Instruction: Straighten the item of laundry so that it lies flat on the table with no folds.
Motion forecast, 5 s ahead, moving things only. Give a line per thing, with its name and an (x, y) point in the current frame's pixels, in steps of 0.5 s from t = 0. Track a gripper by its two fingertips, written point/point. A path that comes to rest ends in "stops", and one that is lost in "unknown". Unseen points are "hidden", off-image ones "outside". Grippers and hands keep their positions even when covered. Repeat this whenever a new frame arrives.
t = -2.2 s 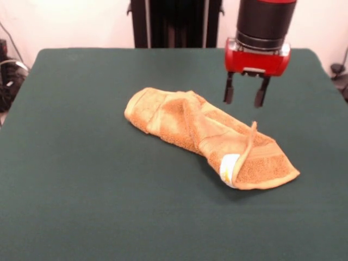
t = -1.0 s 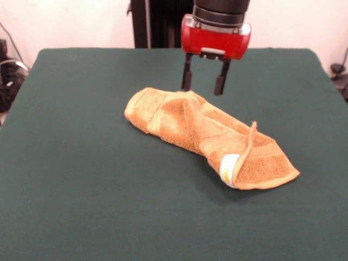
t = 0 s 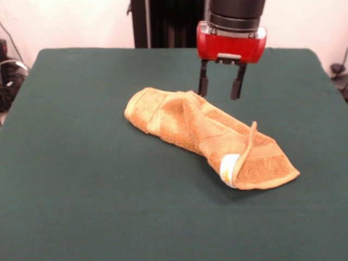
gripper: (232, 97)/(208, 95) (244, 99)/(220, 97) (246, 100)/(222, 98) (249, 100)/(224, 99) (261, 107)/(237, 105) (264, 115)/(240, 113) (262, 116)/(239, 115) (261, 116)/(238, 115) (260, 118)/(237, 117) (261, 129)/(238, 128) (255, 141)/(233, 140)

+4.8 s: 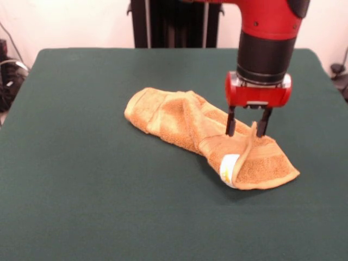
orange towel: (212, 136) (212, 137) (212, 138) (213, 138) (213, 138) (214, 139) (214, 139) (214, 140) (214, 142) (211, 144) (208, 148)
gripper: (258, 137)/(235, 136) (252, 146)/(231, 145) (254, 150)/(233, 149) (246, 150)/(246, 150) (249, 151)/(249, 151) (254, 151)/(254, 151) (255, 151)/(255, 151) (255, 152)/(255, 152) (252, 152)/(252, 152) (238, 155)/(238, 155) (212, 159)/(212, 159)

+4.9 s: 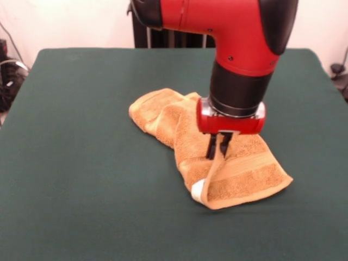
gripper: (217, 159)/(217, 159) (212, 159)/(212, 159) (217, 157)/(217, 157) (206, 156)/(206, 156) (196, 157)/(196, 157) (199, 150)/(199, 150) (190, 150)/(190, 150) (184, 153)/(184, 153) (189, 155)/(189, 155) (187, 155)/(187, 155) (181, 158)/(181, 158)

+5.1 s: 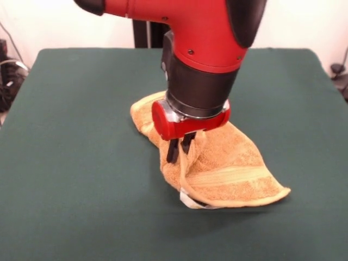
orange towel: (204, 151) (200, 158) (200, 162) (201, 165) (200, 164) (199, 164) (201, 165) (202, 165) (200, 165) (195, 166) (187, 168)
gripper: (179, 159)/(179, 159) (168, 163)/(168, 163) (171, 163)/(171, 163) (188, 164)/(188, 164) (184, 165)/(184, 165) (177, 163)/(177, 163) (188, 161)/(188, 161) (195, 162)/(195, 162) (186, 162)/(186, 162) (165, 162)/(165, 162) (148, 162)/(148, 162)

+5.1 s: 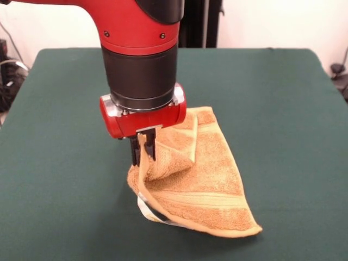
orange towel: (186, 169) (184, 170) (176, 171) (161, 174) (156, 176) (155, 176) (150, 175) (136, 175) (123, 175) (117, 175) (117, 175)
gripper: (147, 162)/(147, 162) (146, 162)/(146, 162) (128, 162)/(128, 162) (102, 160)/(102, 160) (95, 159)/(95, 159) (94, 159)/(94, 159) (89, 157)/(89, 157) (71, 148)/(71, 148) (52, 140)/(52, 140) (55, 137)/(55, 137) (52, 138)/(52, 138)

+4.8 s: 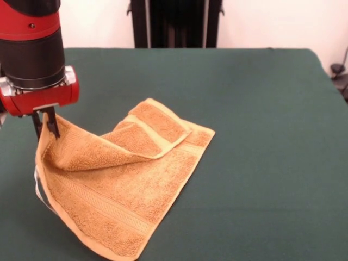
orange towel: (117, 175) (117, 175) (116, 175) (113, 175) (113, 176) (113, 178) (113, 180) (113, 180) (112, 180) (110, 177) (108, 175)
gripper: (54, 138)/(54, 138) (52, 137)/(52, 137) (51, 137)/(51, 137) (43, 138)/(43, 138) (42, 140)/(42, 140) (46, 147)/(46, 147) (48, 157)/(48, 157) (41, 161)/(41, 161) (42, 158)/(42, 158) (36, 148)/(36, 148) (29, 138)/(29, 138)

